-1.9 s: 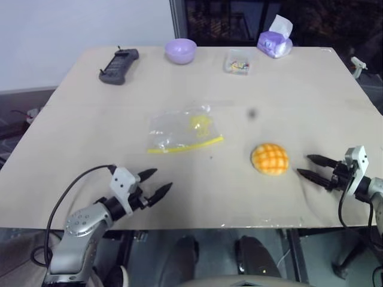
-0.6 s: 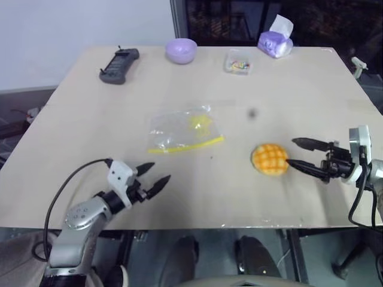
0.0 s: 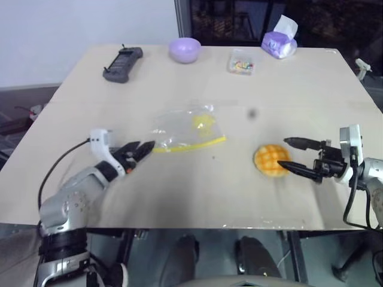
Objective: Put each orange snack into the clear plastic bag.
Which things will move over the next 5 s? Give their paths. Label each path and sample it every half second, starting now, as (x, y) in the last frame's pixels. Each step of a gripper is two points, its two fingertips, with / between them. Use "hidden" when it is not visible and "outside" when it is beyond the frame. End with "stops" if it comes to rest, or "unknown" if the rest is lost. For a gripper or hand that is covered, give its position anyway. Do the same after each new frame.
clear plastic bag with yellow zipper: (187, 129) (193, 129) (212, 121) (214, 122) (213, 121) (208, 119) (200, 119) (188, 120) (192, 121) stops
left gripper: (141, 142)/(155, 141) (168, 137)/(172, 138) (191, 117)/(193, 118) (193, 118)/(195, 119) (193, 118)/(194, 119) (192, 121)/(194, 123) (194, 125)/(196, 126) (196, 126)/(198, 127) (193, 124)/(195, 126) (190, 126)/(191, 127) (187, 127)/(189, 128)
right gripper: (283, 140)/(277, 162) (281, 143)/(274, 164) (256, 140)/(246, 161) (241, 130)/(233, 143) (231, 141)/(230, 143) (227, 128)/(226, 130) (220, 128)/(218, 130) (209, 131)/(208, 132) (213, 123)/(211, 125) (233, 119)/(228, 126) (233, 115)/(228, 127)

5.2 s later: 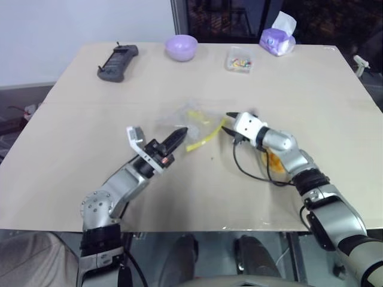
clear plastic bag with yellow zipper: (191, 123) (191, 123) (190, 124) (204, 114) (210, 108) (210, 107) (209, 108) (209, 108) (211, 108) (215, 109) (217, 111)
left gripper: (186, 127)/(188, 129) (186, 128)/(187, 129) (185, 129)/(187, 130) (191, 114)/(195, 118) (202, 107)/(211, 116) (201, 116)/(209, 128) (204, 120)/(210, 129) (205, 123)/(207, 125) (203, 122)/(205, 125) (205, 124)/(206, 126) (207, 126)/(209, 128)
right gripper: (226, 114)/(221, 127) (218, 121)/(215, 135) (217, 122)/(217, 125) (229, 106)/(229, 109) (234, 100)/(234, 103) (233, 99)/(233, 102) (232, 99)/(233, 102) (235, 98)/(232, 107) (236, 103)/(231, 114) (230, 113)/(228, 115) (222, 118)/(220, 120)

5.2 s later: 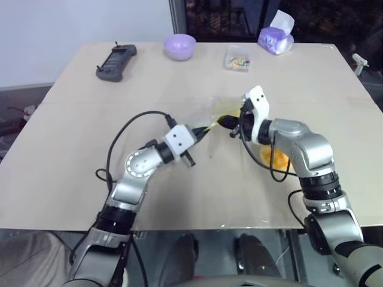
clear plastic bag with yellow zipper: (218, 112) (220, 121) (222, 119) (222, 115) (223, 114) (224, 115) (226, 115) (228, 117) (227, 116) (229, 118) (230, 119)
round orange bun: (278, 155) (278, 155) (279, 155) (278, 155) (279, 155) (277, 152) (273, 148) (268, 139) (261, 130) (267, 132) (260, 130)
left gripper: (208, 127)/(210, 129) (215, 129)/(217, 132) (215, 131)/(217, 133) (211, 130)/(213, 132) (211, 128)/(213, 130) (213, 128)/(215, 130) (214, 129)/(215, 131) (216, 132)/(218, 134) (218, 134)/(219, 136) (217, 135)/(218, 137) (220, 135)/(221, 137)
right gripper: (218, 120)/(217, 122) (226, 119)/(224, 125) (231, 109)/(224, 129) (236, 106)/(227, 134) (265, 120)/(252, 145) (281, 135)/(267, 152) (275, 136)/(267, 147) (269, 132)/(265, 139) (263, 125)/(259, 132) (269, 125)/(264, 132) (261, 123)/(257, 130)

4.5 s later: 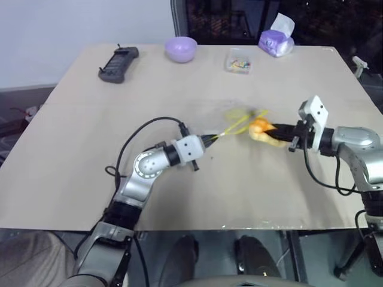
clear plastic bag with yellow zipper: (229, 118) (230, 119) (231, 121) (236, 129) (241, 131) (244, 130) (244, 129) (244, 128) (247, 112) (254, 107) (255, 114)
round orange bun: (267, 132) (260, 130) (252, 129) (241, 128) (242, 131) (241, 131) (239, 130) (238, 130) (245, 116) (255, 111) (254, 117)
left gripper: (217, 135)/(218, 137) (220, 135)/(221, 137) (223, 135)/(224, 137) (230, 137)/(232, 140) (234, 138)/(235, 141) (233, 135)/(234, 138) (231, 132)/(232, 135) (230, 132)/(232, 135) (228, 107)/(230, 109) (226, 97)/(227, 99) (228, 108)/(229, 110)
right gripper: (269, 125)/(264, 132) (261, 123)/(257, 130) (254, 122)/(250, 128) (242, 123)/(239, 127) (244, 123)/(240, 130) (263, 125)/(256, 137) (280, 121)/(270, 137) (278, 120)/(273, 130) (282, 101)/(281, 104) (291, 100)/(286, 110) (280, 97)/(274, 115)

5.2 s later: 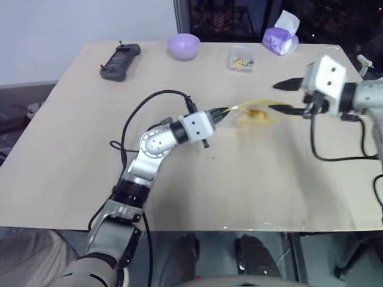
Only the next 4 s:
clear plastic bag with yellow zipper: (254, 115) (254, 116) (253, 117) (254, 121) (252, 120) (245, 111) (238, 101) (237, 92) (232, 128)
round orange bun: (253, 117) (253, 118) (253, 118) (253, 121) (252, 120) (247, 114) (242, 108) (241, 100) (239, 124)
left gripper: (229, 108)/(230, 111) (229, 108)/(230, 111) (228, 109)/(230, 112) (227, 110)/(229, 113) (226, 107)/(227, 110) (218, 95)/(219, 97) (210, 82)/(211, 84) (206, 72)/(210, 78) (199, 140)/(209, 160)
right gripper: (272, 86)/(267, 106) (246, 96)/(244, 115) (230, 104)/(229, 120) (230, 107)/(229, 113) (233, 105)/(233, 110) (247, 93)/(246, 97) (262, 80)/(260, 84) (276, 71)/(274, 78) (276, 136)/(271, 154)

